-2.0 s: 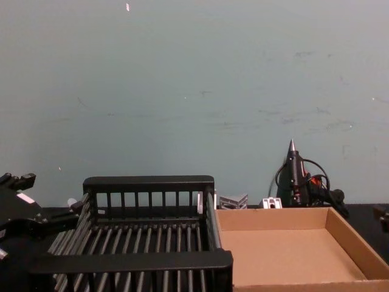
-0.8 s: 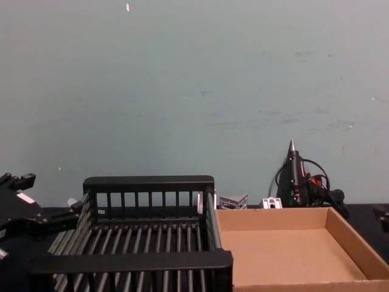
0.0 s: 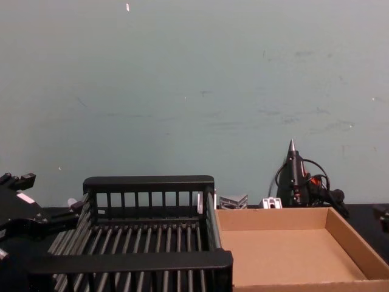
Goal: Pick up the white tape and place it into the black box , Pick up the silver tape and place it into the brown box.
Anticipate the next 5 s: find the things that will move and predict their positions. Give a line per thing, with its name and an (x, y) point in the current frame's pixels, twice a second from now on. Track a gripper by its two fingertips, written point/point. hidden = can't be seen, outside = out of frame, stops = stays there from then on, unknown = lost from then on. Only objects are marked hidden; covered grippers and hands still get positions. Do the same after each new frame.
right gripper: (376, 212)/(388, 190) (376, 203)/(388, 183) (381, 205)/(388, 187) outside outside outside outside outside outside outside outside

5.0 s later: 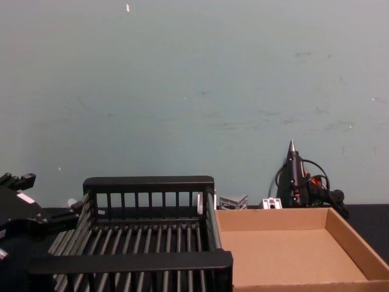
white tape roll: hidden hidden hidden hidden hidden hidden (251, 157) (180, 166) (151, 201) (151, 210) (158, 249)
right gripper: outside outside outside outside outside outside (268, 141)/(274, 136) (197, 149)/(203, 144) (167, 184)/(173, 178) (167, 192)/(173, 187) (160, 195)/(177, 182)

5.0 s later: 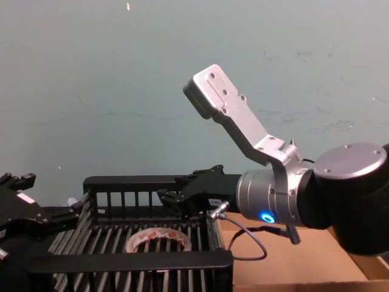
right gripper: (160, 195)/(177, 182) (152, 201)/(184, 176) (155, 199)/(193, 169) (184, 175)/(223, 147) (225, 197)/(264, 166) (274, 251)/(313, 214) (291, 291)/(331, 269) (300, 291)/(339, 291) outside outside outside

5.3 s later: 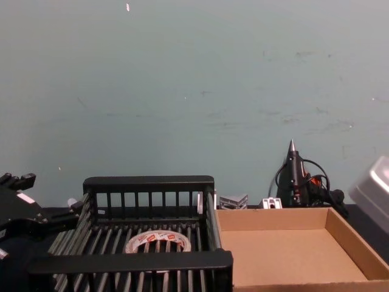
silver tape roll: hidden hidden hidden hidden hidden hidden hidden (283, 208) (279, 225) (279, 243) (281, 247)
right gripper: outside outside outside outside (322, 291)/(335, 291) (315, 270)/(326, 269) (303, 232)/(312, 229) (291, 195)/(298, 190) (285, 211)/(293, 206) (279, 219)/(294, 210) (270, 223)/(303, 204)

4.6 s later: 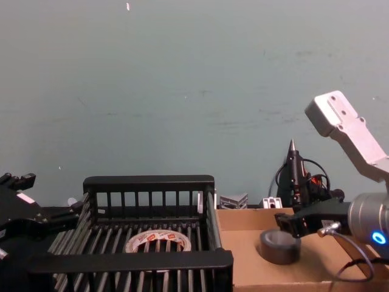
right gripper: (277, 219)/(295, 209) (268, 224)/(305, 203) (266, 225)/(308, 203) (278, 207)/(321, 186) (303, 188)/(353, 170) (327, 197)/(379, 180) (335, 210)/(386, 193) stops

